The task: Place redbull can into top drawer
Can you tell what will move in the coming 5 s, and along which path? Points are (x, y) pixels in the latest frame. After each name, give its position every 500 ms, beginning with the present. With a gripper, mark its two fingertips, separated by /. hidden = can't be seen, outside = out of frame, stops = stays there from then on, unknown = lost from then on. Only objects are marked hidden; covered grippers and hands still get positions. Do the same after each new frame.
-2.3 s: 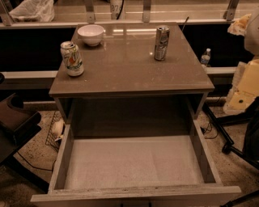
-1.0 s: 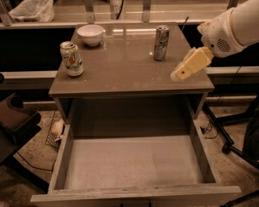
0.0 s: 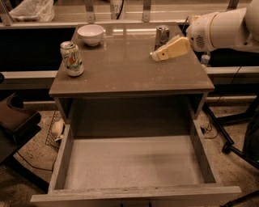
slim silver Red Bull can: (161, 43) (161, 43) (161, 43) (161, 43) (161, 43) (161, 43) (160, 42) (157, 42) (155, 42) (154, 41) (155, 36)
robot gripper with yellow fingers: (154, 58)/(151, 54) (154, 58)/(152, 53) (156, 54)/(155, 51) (152, 52)/(152, 49) (148, 51)/(153, 44) (144, 50)/(156, 37) (140, 45)/(156, 31) (144, 42)/(156, 32) (146, 40)/(155, 33) (144, 39)/(154, 31) (144, 34)/(154, 26)

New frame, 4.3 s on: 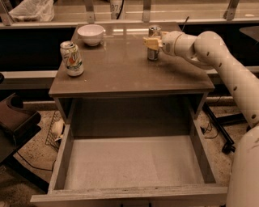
slim silver Red Bull can: (154, 43) (155, 38) (160, 34) (171, 29) (188, 21) (187, 35) (187, 48) (185, 70) (172, 101) (156, 123) (147, 128)
robot gripper with yellow fingers: (144, 41)/(153, 33) (144, 36)/(154, 28) (149, 32)/(159, 23) (158, 27)/(170, 16) (173, 19)/(187, 5) (172, 33)/(187, 19) (171, 47)/(187, 33) (168, 69)/(184, 55) (156, 103)/(170, 88) (142, 127)/(152, 110) (134, 133)/(142, 115)

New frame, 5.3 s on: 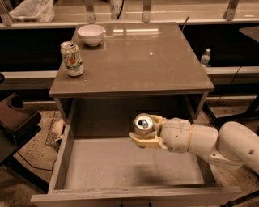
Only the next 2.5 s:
slim silver Red Bull can: (143, 130) (129, 135) (120, 139) (117, 144) (116, 145) (115, 145)
robot gripper with yellow fingers: (131, 136)/(139, 118) (118, 140)/(126, 123) (111, 145)/(117, 127) (107, 149)/(114, 132) (106, 151)/(112, 134) (105, 150)/(112, 134)

